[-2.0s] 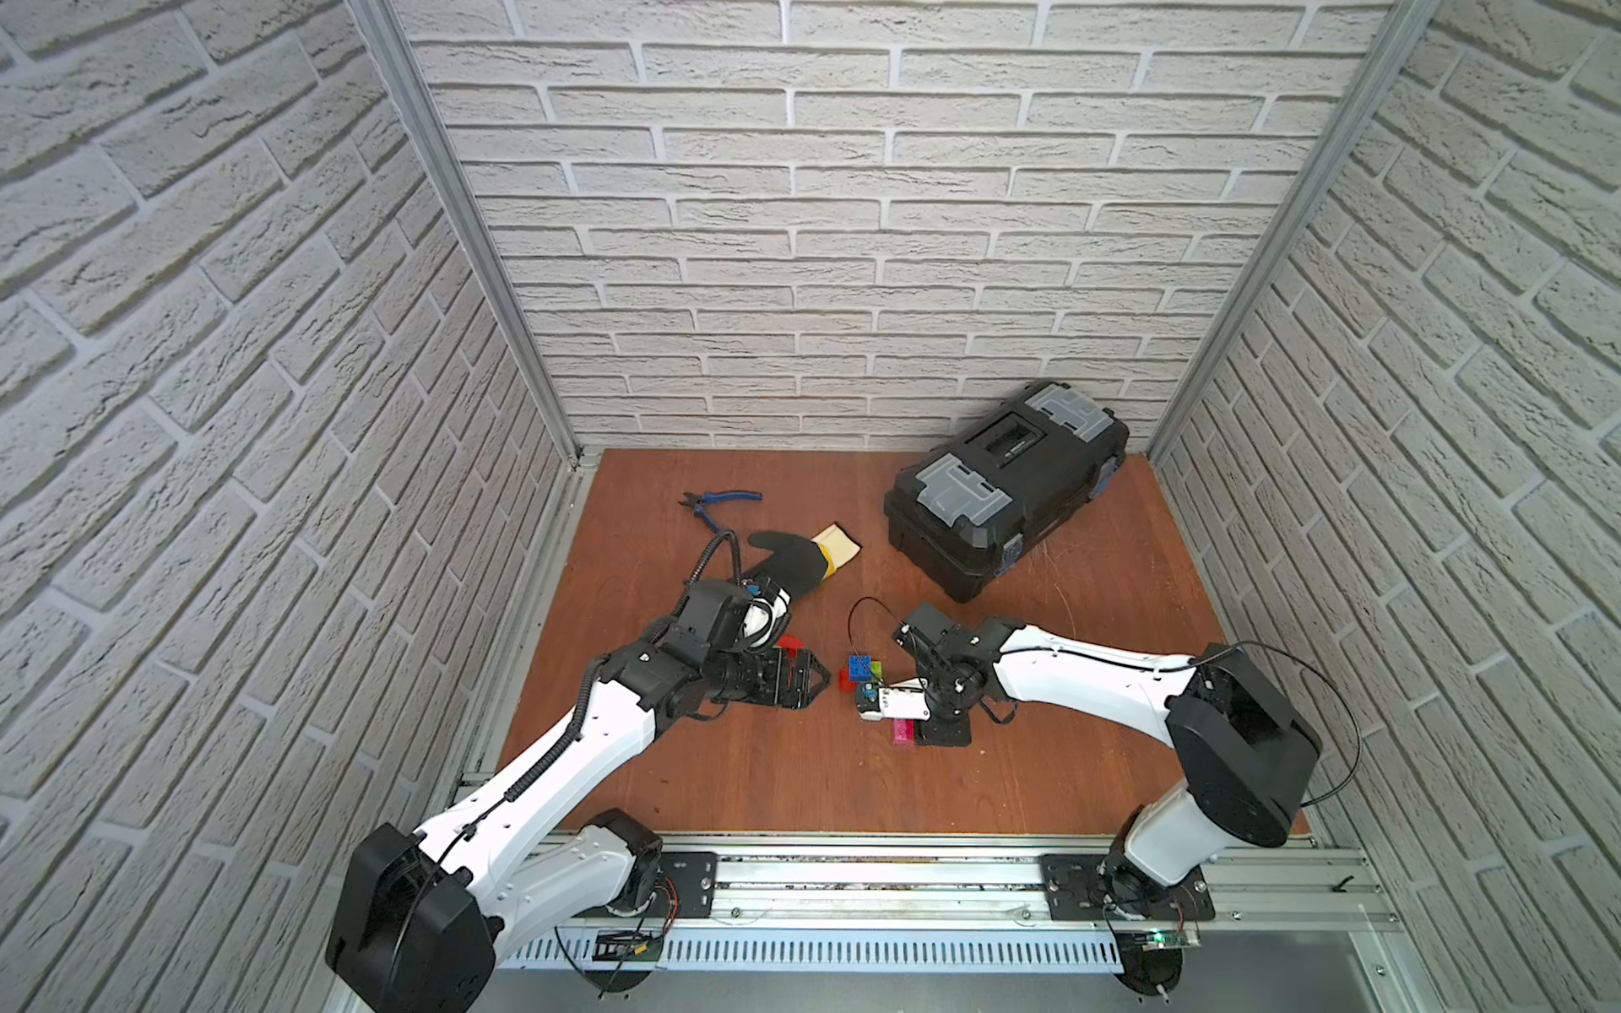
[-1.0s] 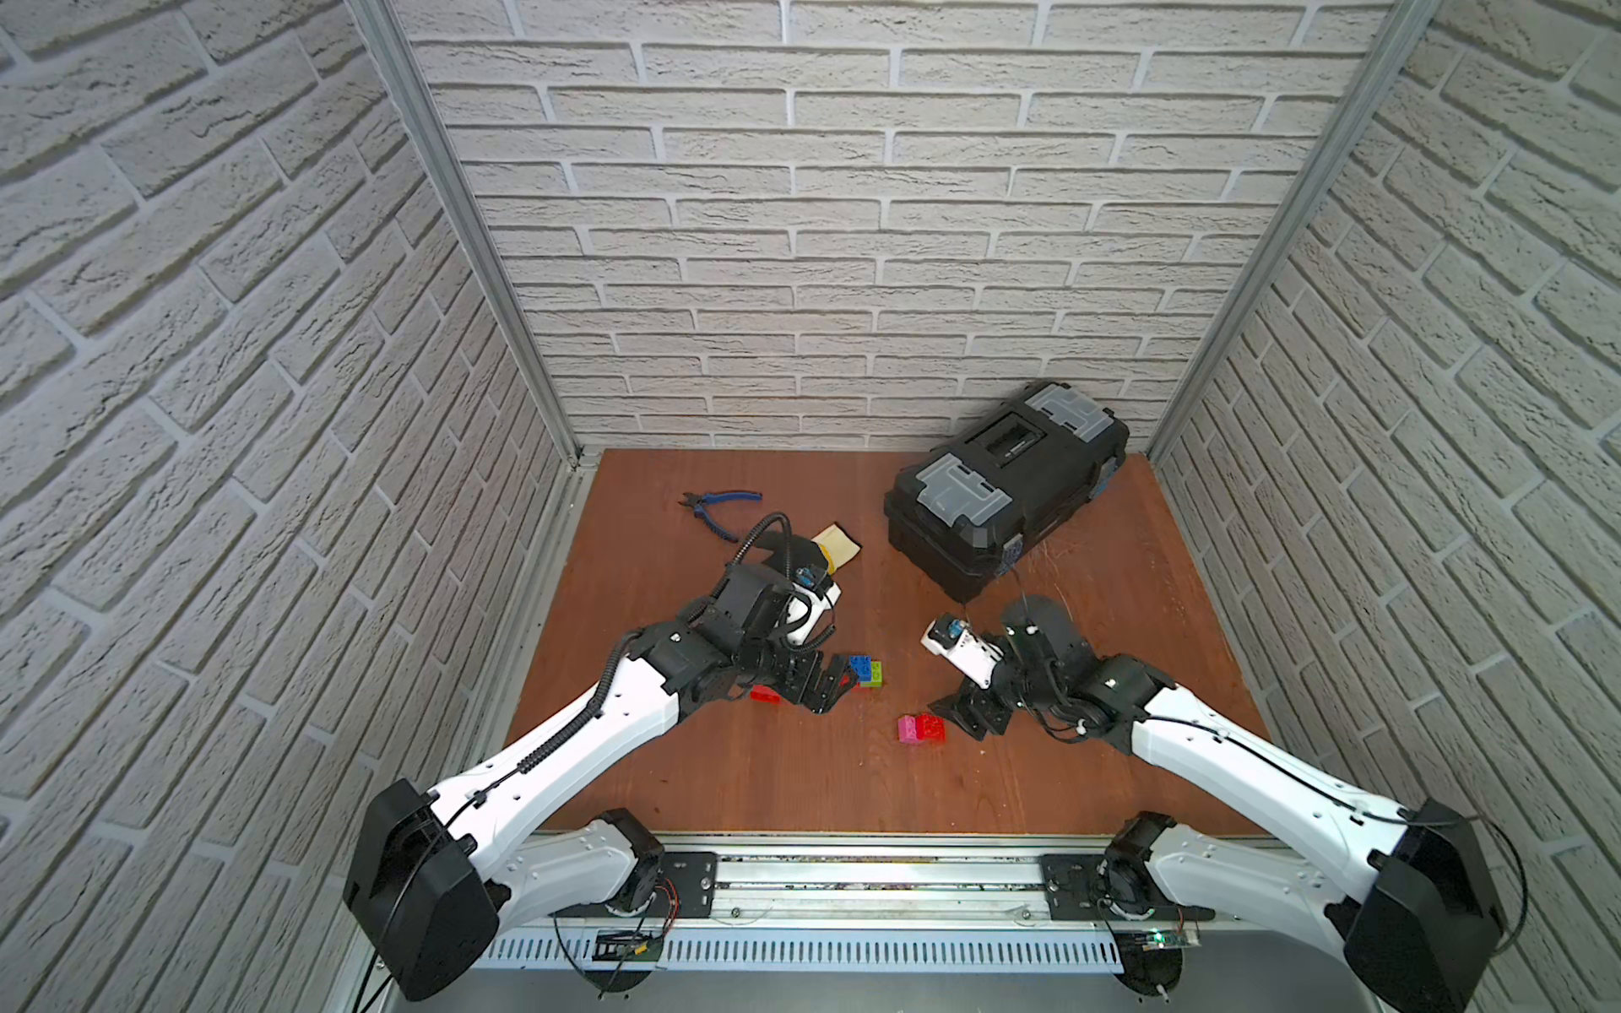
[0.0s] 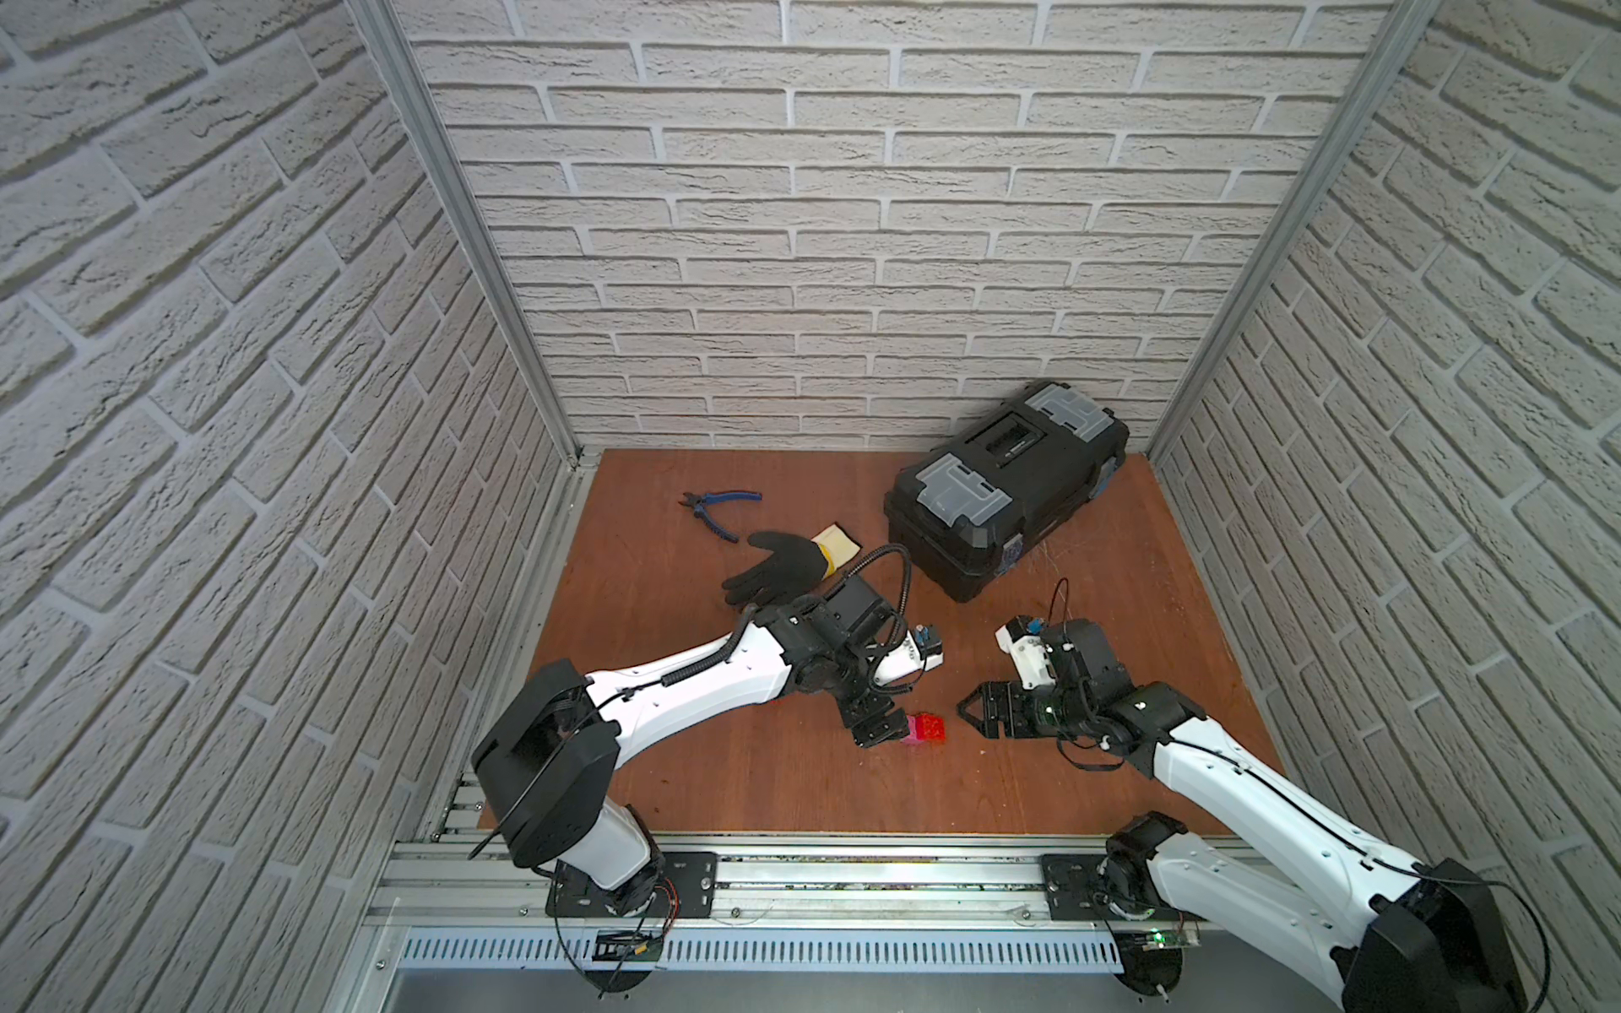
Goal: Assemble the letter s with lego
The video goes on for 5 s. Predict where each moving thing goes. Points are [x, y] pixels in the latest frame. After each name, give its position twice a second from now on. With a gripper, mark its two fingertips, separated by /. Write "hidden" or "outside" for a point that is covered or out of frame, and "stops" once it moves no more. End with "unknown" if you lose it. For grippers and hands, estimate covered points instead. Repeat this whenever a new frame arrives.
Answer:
pink and red lego piece: [922, 729] [924, 732] [927, 729] [927, 724] [929, 722] [929, 722] [910, 695] [885, 664] [865, 653] stops
robot's left gripper: [884, 678]/[905, 735] [909, 699]/[919, 752] [912, 700]/[918, 742] [914, 710]/[918, 744] [919, 709]/[922, 738] [917, 715]/[920, 737] [911, 708]/[915, 730] [874, 659]/[879, 680] [857, 649]/[862, 669] stops
robot's right gripper: [960, 709]/[1002, 709] [970, 712]/[1008, 720] [972, 711]/[1007, 721] [974, 709]/[1008, 720] [976, 711]/[1009, 723] [976, 711]/[1008, 723] [967, 705]/[995, 717] [949, 681]/[970, 696] [913, 686]/[934, 703] [886, 671]/[905, 688] [868, 665]/[884, 682]

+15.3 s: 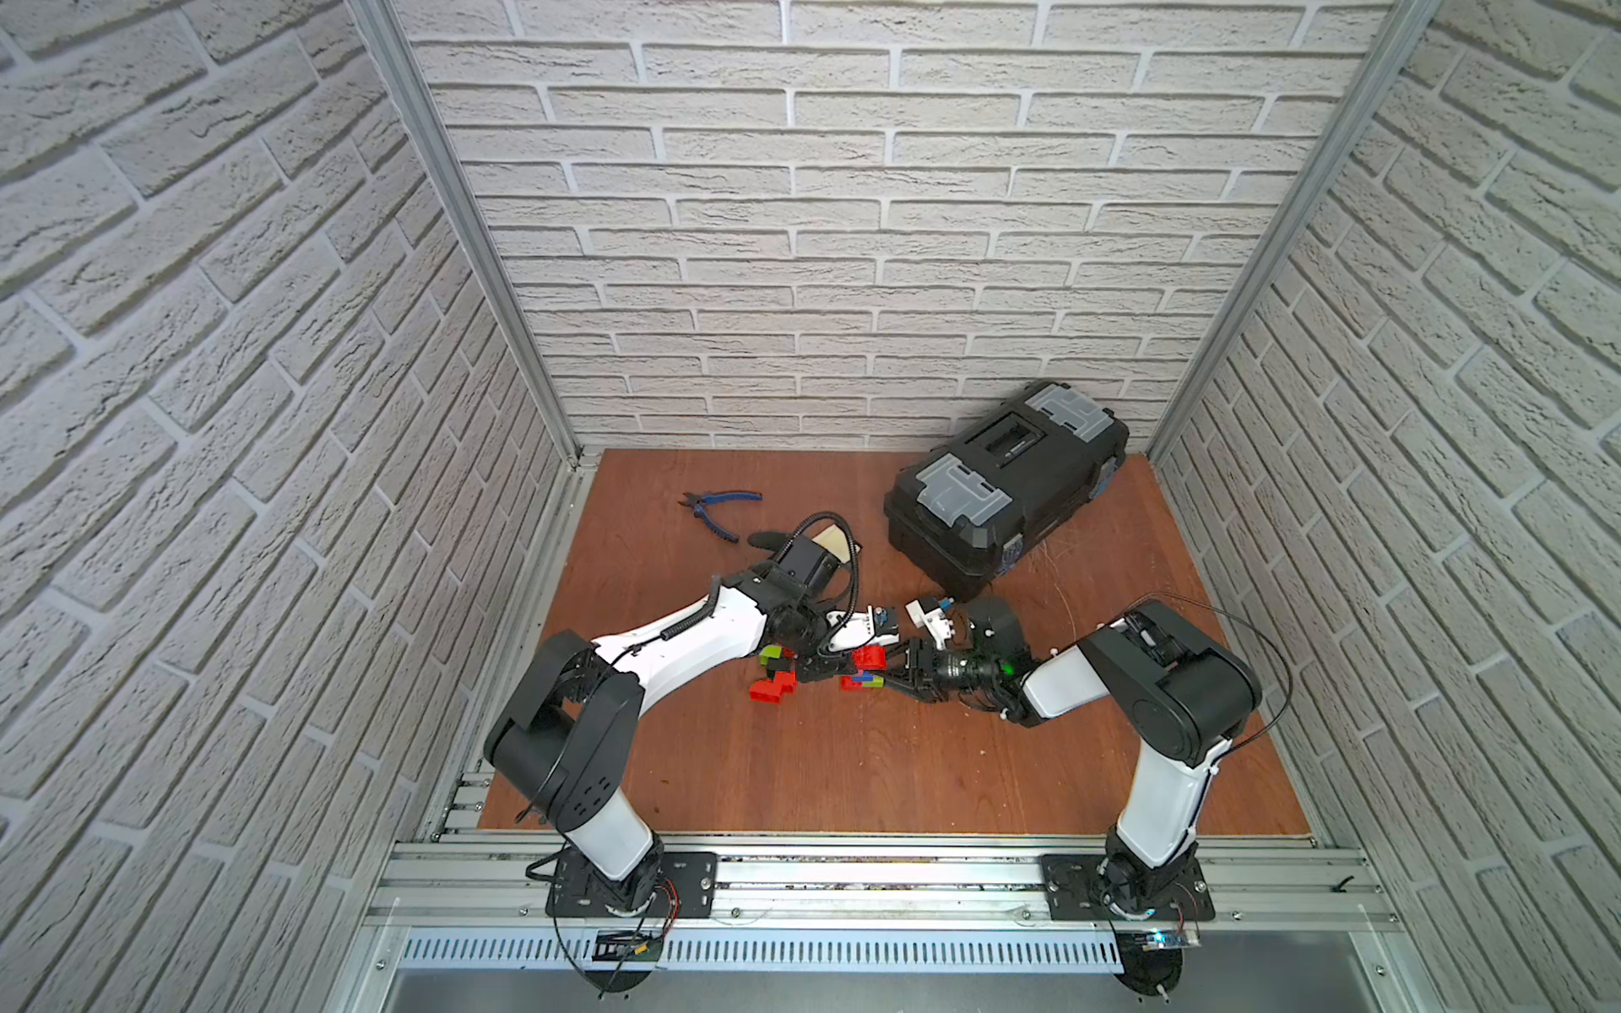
robot's left gripper: [853, 652]/[854, 673] [853, 652]/[855, 673] [853, 651]/[855, 677] [852, 649]/[855, 680] [851, 635]/[855, 677] [835, 622]/[846, 675] [811, 618]/[835, 678] [806, 621]/[832, 679] [802, 619]/[828, 676] [786, 606]/[818, 659] [781, 605]/[815, 654]
robot's right gripper: [867, 669]/[878, 680] [867, 669]/[878, 681] [868, 674]/[877, 686] [874, 680]/[885, 690] [887, 687]/[901, 684] [884, 709]/[902, 684] [868, 711]/[882, 684] [857, 695]/[867, 676] stops

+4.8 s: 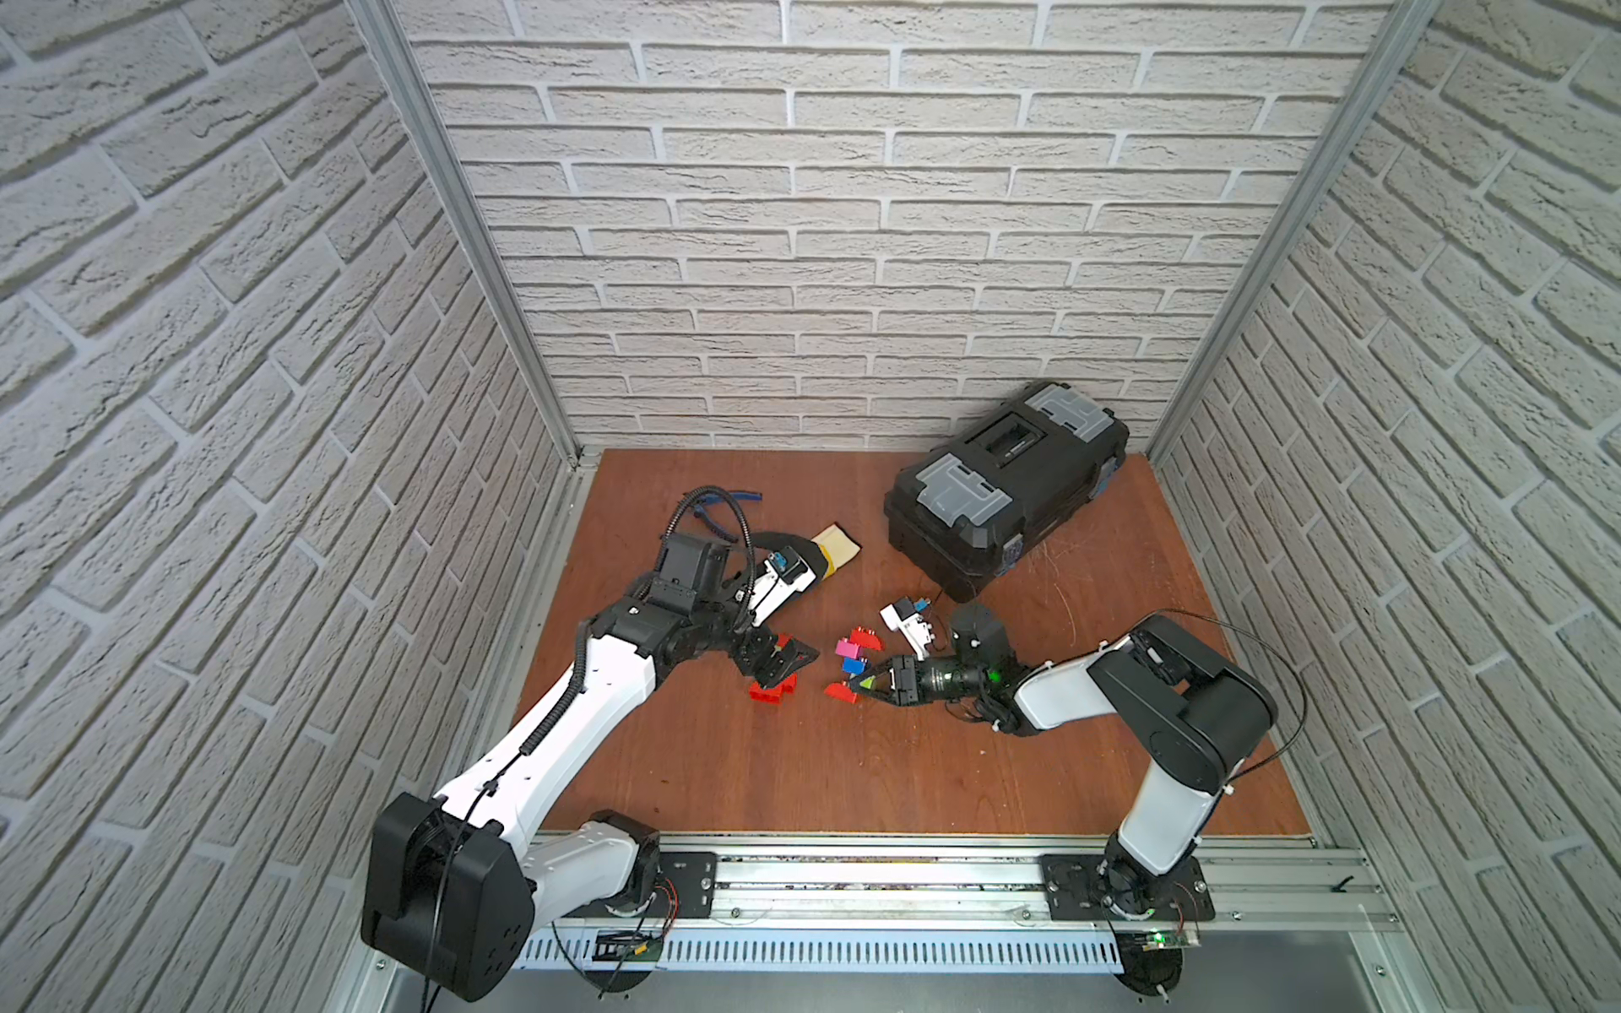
robot's left gripper: [782, 605]/[815, 655] [781, 607]/[815, 654] [781, 608]/[816, 655] [782, 609]/[816, 656] [783, 610]/[817, 657] [784, 612]/[817, 658] [775, 609]/[811, 652] [671, 588]/[730, 599] [621, 597]/[683, 592] [615, 593]/[676, 588] [617, 580]/[677, 577]
robot's right gripper: [851, 685]/[858, 685] [852, 682]/[857, 688] [851, 679]/[858, 686] [850, 673]/[858, 683] [855, 675]/[867, 685] [863, 689]/[880, 697] [875, 686]/[896, 692] [943, 623]/[981, 613] [1024, 611]/[1083, 608] [1029, 603]/[1090, 599] [1019, 593]/[1076, 588]

